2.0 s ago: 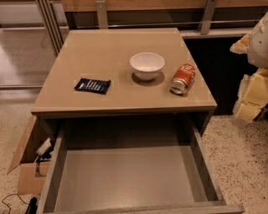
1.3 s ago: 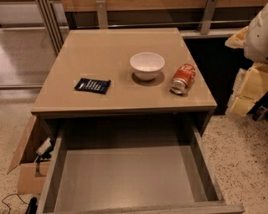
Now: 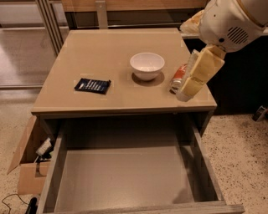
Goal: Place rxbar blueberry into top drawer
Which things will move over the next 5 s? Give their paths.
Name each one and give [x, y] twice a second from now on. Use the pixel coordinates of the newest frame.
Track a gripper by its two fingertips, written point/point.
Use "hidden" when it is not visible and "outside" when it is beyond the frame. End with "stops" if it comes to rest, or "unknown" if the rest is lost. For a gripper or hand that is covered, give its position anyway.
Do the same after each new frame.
robot gripper: [181, 98]/[180, 28] [159, 91]/[170, 27] [128, 79]/[154, 27] [116, 74]/[143, 28] [104, 68]/[133, 29] [93, 69]/[122, 34] [85, 82]/[111, 47] [85, 92]/[108, 56] [85, 97]/[106, 62] [85, 101]/[104, 68] [85, 104]/[103, 72]

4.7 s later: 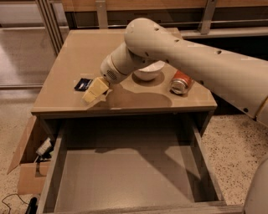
dark blue snack bar: [93, 86] [93, 86] [93, 86] [89, 88] [88, 89] [88, 90] [92, 85] [99, 82] [110, 95] [121, 109] [129, 118]
robot gripper: [85, 102]/[103, 69] [85, 104]/[102, 73] [86, 103]/[97, 82] [87, 99]/[93, 86] [88, 97]/[92, 89] [88, 96]/[91, 90] [93, 91]/[96, 85] [101, 88]/[104, 82] [112, 103]/[116, 96] [123, 119]/[127, 110] [131, 128]/[134, 117]

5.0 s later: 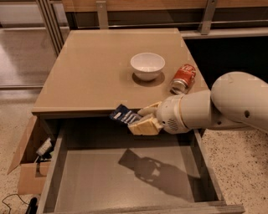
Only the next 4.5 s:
dark blue snack bar: [129, 118] [128, 129] [128, 139] [130, 147] [131, 151] [132, 150] [132, 150] [132, 150] [134, 152] [137, 154]
robot gripper: [131, 128]/[134, 117] [130, 138]/[134, 127] [130, 148]/[134, 138] [132, 156]/[135, 146] [132, 159]/[136, 149] [132, 158]/[136, 149] [132, 158]/[136, 149] [132, 158]/[136, 149] [130, 164]/[143, 145] [128, 171]/[149, 141]

